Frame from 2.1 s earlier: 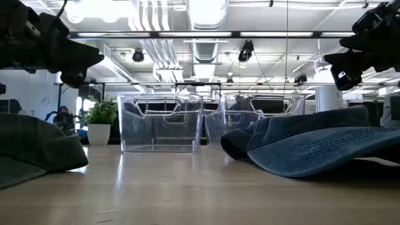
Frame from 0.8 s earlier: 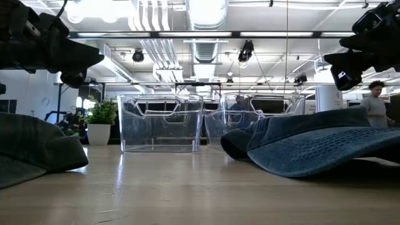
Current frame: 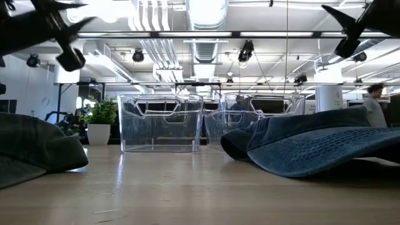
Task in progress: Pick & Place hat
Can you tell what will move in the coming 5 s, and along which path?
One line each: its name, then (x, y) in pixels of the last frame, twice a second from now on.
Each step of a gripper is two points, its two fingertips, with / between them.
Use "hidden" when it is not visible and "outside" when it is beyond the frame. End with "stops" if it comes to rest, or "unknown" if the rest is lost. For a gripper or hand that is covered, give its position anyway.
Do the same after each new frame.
blue denim visor: hidden hidden hidden hidden hidden hidden hidden hidden hidden (274, 109) (268, 78)
robot's left gripper: (103, 23)/(100, 14) (110, 51)/(110, 43) (118, 80)/(120, 73) (126, 86)/(129, 80) (147, 82)/(151, 78) (161, 69)/(165, 65) (157, 61)/(160, 57) (155, 63)/(158, 59) (154, 63)/(158, 60) (155, 63)/(158, 59) (162, 50)/(166, 46)
robot's right gripper: outside/(321, 4) (307, 50)/(308, 62) (337, 113)/(351, 122) (330, 126)/(348, 140) (318, 123)/(331, 138) (318, 129)/(320, 130) (311, 133)/(319, 140) (293, 121)/(299, 127) (293, 128)/(299, 135) (295, 93)/(296, 93) (285, 54)/(285, 54)

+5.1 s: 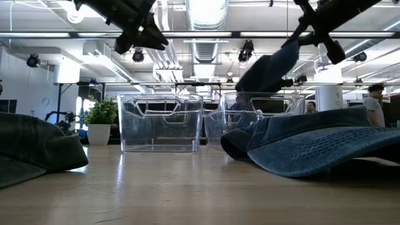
blue denim visor: (267, 71) (249, 88) (230, 106) (216, 121) (217, 125) (220, 129) stops
clear plastic bin: (160, 123) (153, 123) (146, 123) (140, 123) stops
clear plastic bin: (255, 122) (245, 122) (235, 122) (226, 123) stops
robot's left gripper: (165, 49)/(168, 46) (173, 67)/(176, 64) (176, 75)/(178, 72) (170, 73)/(171, 71) (175, 73)/(176, 70) (183, 78)/(184, 73) (188, 74)/(189, 69) (188, 70)/(188, 64) (187, 67)/(187, 61) (189, 29)/(188, 18) outside
robot's right gripper: (281, 49)/(282, 50) (258, 92)/(258, 92) (227, 65)/(228, 65) (212, 92)/(213, 92) (208, 100)/(209, 100) (197, 100)/(210, 110) (247, 57)/(266, 72) (357, 20)/outside outside outside outside

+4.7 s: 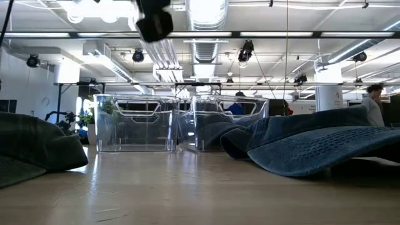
blue denim visor: (316, 142) (316, 142) (316, 142) (310, 141) (300, 139) (291, 127) (234, 49) (229, 59) (228, 91) (229, 110) (230, 115)
robot's left gripper: outside outside (168, 42)/(164, 34) (168, 44)/(164, 36) (171, 48)/(168, 41) (173, 51)/(171, 44) (164, 29)/(165, 22) (165, 10)/(168, 7) (165, 16)/(169, 14) (165, 32)/(169, 30) (167, 39)/(171, 36)
robot's right gripper: outside outside outside (366, 137)/(341, 118) (330, 147)/(322, 127) (300, 108)/(299, 106) outside (231, 22)/(231, 22) (229, 62)/(229, 62) (234, 99)/(234, 99) (232, 101)/(225, 93)

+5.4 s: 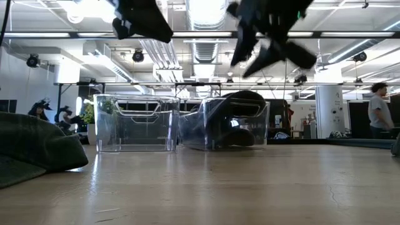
dark gray baseball cap: (19, 150) (19, 150) (19, 150) (71, 145) (100, 138) (124, 130) (143, 124) (170, 113) (217, 92) (206, 95) (191, 98)
robot's left gripper: (169, 42)/(171, 37) (84, 31)/(75, 17) outside outside (138, 48)/(130, 38) (156, 138)/(151, 138) (138, 134)/(129, 131) (121, 111)/(114, 105) (125, 27)/(126, 19) (107, 95)/(110, 87) (141, 133)/(144, 127)
robot's right gripper: (243, 77)/(233, 67) (335, 51)/(319, 65) (246, 39)/(249, 70) (243, 39)/(273, 92) (281, 36)/(335, 92) (268, 136)/(320, 171) (216, 88)/(244, 118) (226, 75)/(230, 79) outside (303, 111)/(302, 110) (285, 93)/(284, 92)

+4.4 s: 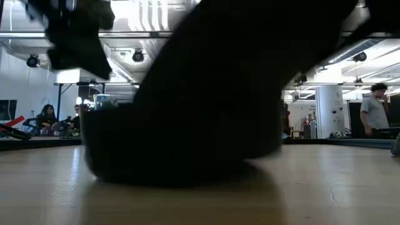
dark gray baseball cap: (209, 94) (194, 98) (179, 101) (162, 93) (149, 57) (152, 14) (148, 42) (144, 110) (144, 121) (149, 122) (150, 126)
robot's left gripper: (107, 80)/(110, 74) (134, 121)/(138, 115) (177, 147)/(182, 139) (170, 131)/(173, 128) (180, 74)/(182, 67) outside outside outside (73, 13)/(73, 8) (78, 10)/(79, 4) (64, 34)/(65, 27)
robot's right gripper: (295, 74)/(294, 73) (291, 101)/(290, 100) (269, 135)/(268, 134) (241, 79)/(241, 79) (207, 45)/(207, 44) outside (171, 14)/(171, 15) (154, 74)/(154, 74) (138, 100)/(142, 102) (146, 79)/(163, 84) (174, 85)/(178, 84)

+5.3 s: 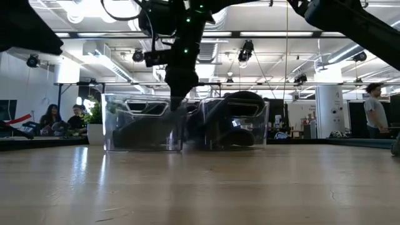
dark gray baseball cap: (398, 146) (398, 146) (398, 146) (398, 146) (397, 147) (356, 134) (262, 111) (231, 130) (200, 149) (162, 125) (131, 91)
robot's left gripper: (60, 50)/(62, 44) (58, 80)/(61, 75) (65, 61)/(62, 54) (51, 68)/(45, 62) (45, 67)/(38, 59) (52, 65)/(47, 56) (104, 79)/(105, 72) (97, 109)/(97, 103) (117, 160)/(115, 156) (213, 100)/(216, 88) (215, 43)/(215, 21)
robot's right gripper: (173, 108)/(173, 105) (148, 96)/(154, 96) (312, 19)/(309, 29) outside outside (345, 123)/(345, 123) (254, 53)/(252, 56) outside/(339, 16) outside/(382, 163) (266, 167)/(265, 163) (190, 123)/(199, 119)

